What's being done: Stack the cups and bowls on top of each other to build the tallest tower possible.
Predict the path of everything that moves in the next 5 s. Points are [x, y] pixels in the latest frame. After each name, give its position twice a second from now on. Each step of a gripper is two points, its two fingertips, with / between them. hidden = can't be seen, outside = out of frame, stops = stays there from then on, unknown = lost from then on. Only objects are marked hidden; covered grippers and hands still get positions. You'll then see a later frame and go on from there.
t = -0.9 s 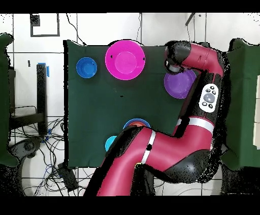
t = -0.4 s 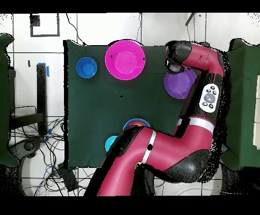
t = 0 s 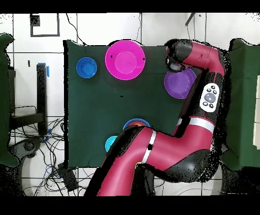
purple bowl: [180, 83] [180, 83] [180, 83] [180, 81] [182, 79] [184, 76] [188, 76] [196, 83] [200, 89] [201, 97] [214, 112]
gripper: [174, 64]/[181, 66] [171, 69]/[178, 71] [169, 70]/[176, 72] [169, 69]/[176, 71] [172, 68]/[174, 69] [173, 66]/[174, 66] [175, 68]/[175, 68] [183, 74]/[183, 74] [189, 76]/[189, 76] [190, 83]/[190, 83] [207, 97]/[207, 97]

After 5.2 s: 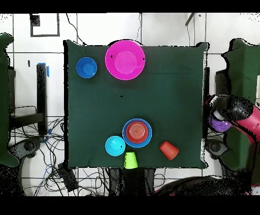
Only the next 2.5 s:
purple bowl: [220, 118] [221, 115] [203, 102] [197, 102] [194, 107] [191, 111]
gripper: [214, 104]/[214, 104] [211, 102]/[211, 102] [191, 90]/[191, 90] [186, 89]/[186, 89] [182, 97]/[182, 97] [179, 99]/[179, 99]

